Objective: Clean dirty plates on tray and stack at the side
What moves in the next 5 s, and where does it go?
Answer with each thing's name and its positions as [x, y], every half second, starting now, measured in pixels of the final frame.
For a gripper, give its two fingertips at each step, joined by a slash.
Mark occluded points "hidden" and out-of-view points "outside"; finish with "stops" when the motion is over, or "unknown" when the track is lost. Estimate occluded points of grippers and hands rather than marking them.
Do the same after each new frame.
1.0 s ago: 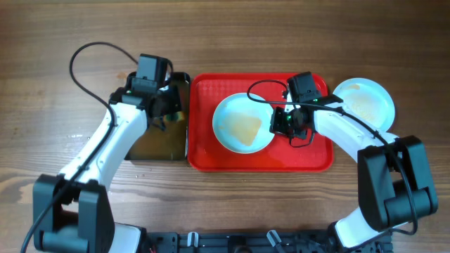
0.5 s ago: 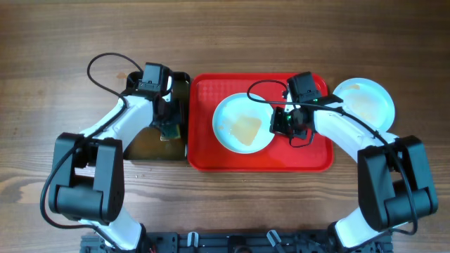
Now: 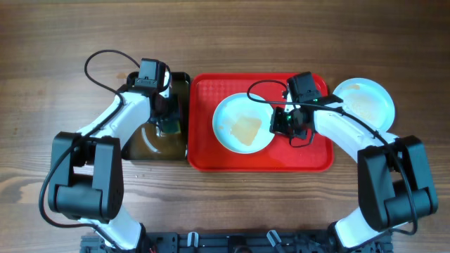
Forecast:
light blue plate: [244, 123] [245, 124] [246, 125] [250, 122] [267, 105] [284, 88] [348, 100] [364, 106] stops
green and yellow sponge: [170, 122] [171, 118] [171, 114] stops
robot's left gripper: [165, 113]/[182, 112] [168, 122]/[178, 121] [170, 128]/[175, 127] [158, 125]/[178, 123] [158, 123]/[179, 121] [158, 123]/[179, 121] [158, 123]/[179, 121] [155, 122]/[181, 118] [143, 121]/[177, 113] [132, 132]/[169, 127] [132, 132]/[169, 127]
robot's right gripper: [274, 130]/[274, 130] [274, 131]/[274, 131] [274, 132]/[274, 132] [282, 120]/[283, 120] [311, 86]/[311, 86] [304, 72]/[304, 72] [390, 104]/[390, 104] [343, 102]/[368, 121] [298, 118]/[335, 117] [307, 134]/[346, 132] [308, 132]/[347, 131]

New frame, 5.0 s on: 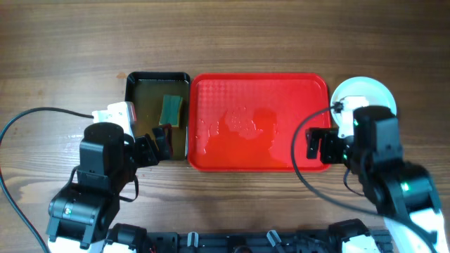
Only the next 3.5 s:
robot's left gripper: [132, 132]/[169, 127] [132, 133]/[169, 127] [132, 132]/[169, 127] [132, 132]/[169, 127] [132, 133]/[169, 127] [123, 131]/[157, 130] [125, 134]/[159, 134] [125, 134]/[159, 134]
robot's right gripper: [308, 132]/[347, 131] [316, 126]/[357, 119] [317, 127]/[358, 119] [306, 134]/[344, 126] stops

